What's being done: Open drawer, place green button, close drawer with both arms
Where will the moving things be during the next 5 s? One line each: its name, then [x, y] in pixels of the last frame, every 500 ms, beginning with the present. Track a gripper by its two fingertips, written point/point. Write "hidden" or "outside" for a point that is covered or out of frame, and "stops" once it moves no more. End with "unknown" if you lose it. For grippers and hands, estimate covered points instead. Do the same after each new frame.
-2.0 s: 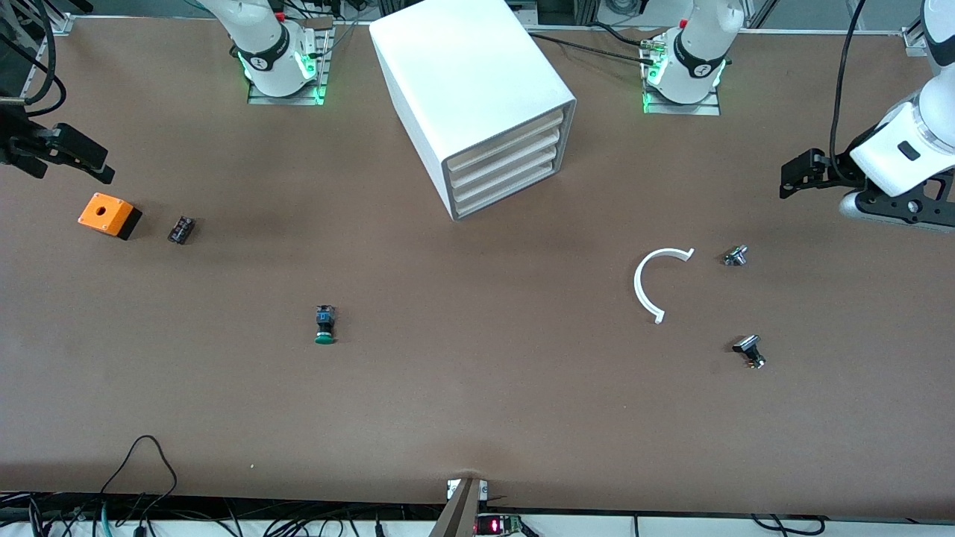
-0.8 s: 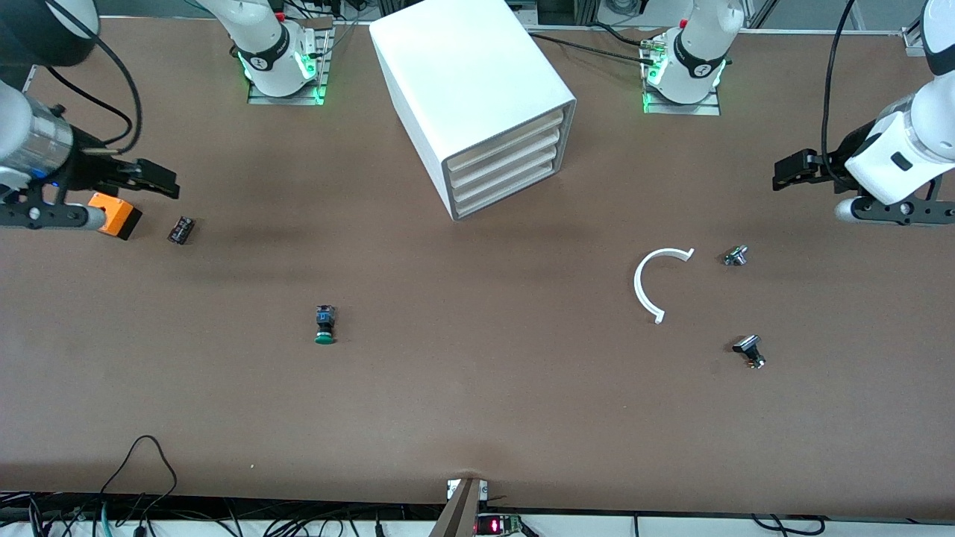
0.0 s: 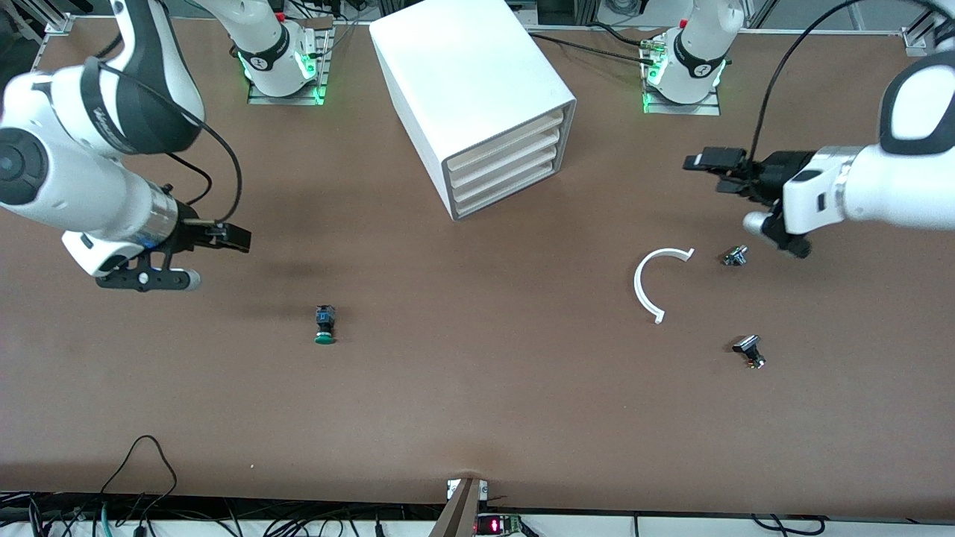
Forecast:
green push button: [324, 325] [324, 325] [324, 325] [324, 325] [323, 326] [321, 327] [336, 316] [370, 300] [412, 282] [464, 262] [513, 238]
white drawer: [485, 140] [485, 140] [485, 140] [485, 140] [485, 140] [485, 140] [490, 148] [512, 183] [519, 194] stops
robot's left gripper: [683, 165]/[712, 186] [588, 207]/[605, 225] [541, 194]/[553, 212] [527, 186]/[532, 200] [517, 173]/[521, 186] [509, 166]/[512, 174] [512, 174]/[513, 178] [541, 215]/[543, 218] [556, 227]/[560, 236] [599, 221]/[617, 247] [644, 223]/[678, 244]
robot's right gripper: [194, 246]/[245, 248] [249, 286]/[294, 288] [295, 309]/[335, 309] [306, 313]/[341, 313] [316, 314]/[330, 314] [313, 316]/[328, 317] [328, 299]/[342, 303] [364, 283]/[378, 290] [417, 261]/[430, 270] [470, 245]/[482, 256] [524, 222]/[533, 234]

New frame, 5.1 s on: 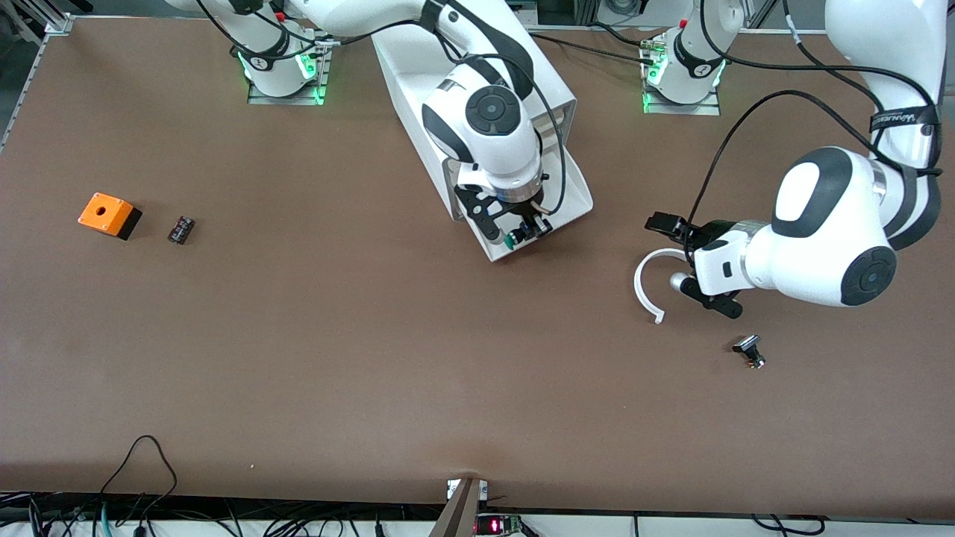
green push button: [519, 234] [523, 232] [525, 229] [527, 228] [527, 228] [527, 228] [526, 226] [513, 206] [501, 184] [496, 178] [495, 178]
white drawer: [519, 194] [519, 194] [519, 194] [519, 194] [519, 194] [519, 194] [518, 192] [505, 171] [490, 148] [486, 141] [485, 140]
robot's left gripper: [649, 224]/[684, 244] [686, 239]/[731, 258] [686, 258]/[731, 274] [643, 279]/[688, 279] [576, 295]/[616, 287] [536, 272]/[572, 259] [525, 249]/[560, 236] [512, 222]/[548, 211] [504, 199]/[540, 189] [498, 193]/[534, 182] [496, 191]/[533, 181]
robot's right gripper: [527, 219]/[536, 231] [534, 216]/[541, 228] [525, 216]/[538, 240] [456, 239]/[481, 276] [331, 259]/[374, 285] [224, 271]/[276, 281] [133, 240]/[185, 248] [98, 204]/[154, 211] [83, 168]/[140, 177] stops

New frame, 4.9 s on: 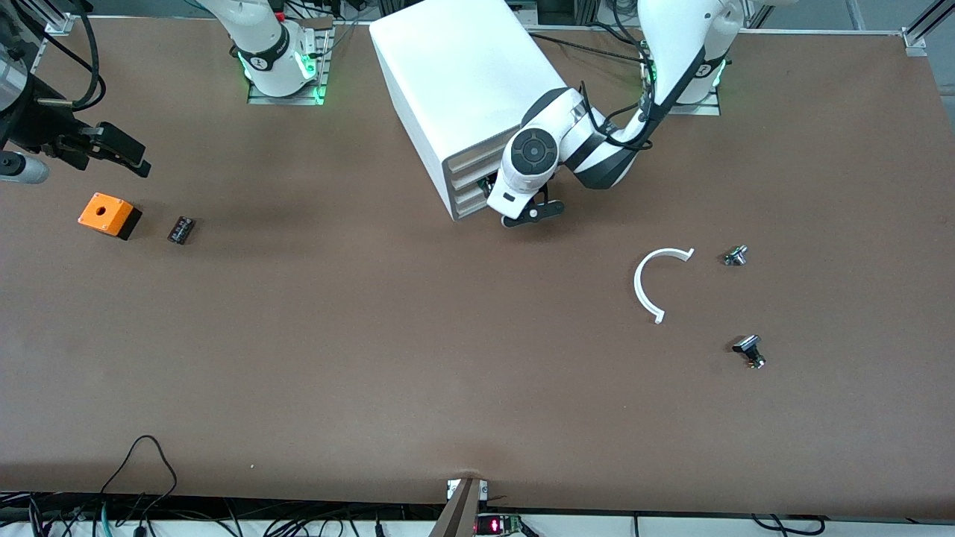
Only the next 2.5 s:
robot's left gripper: [496, 191]/[532, 180] [513, 203]/[552, 194] [599, 227]/[648, 225] [702, 236]/[758, 243] [770, 221]/[827, 233] [799, 187]/[861, 196]

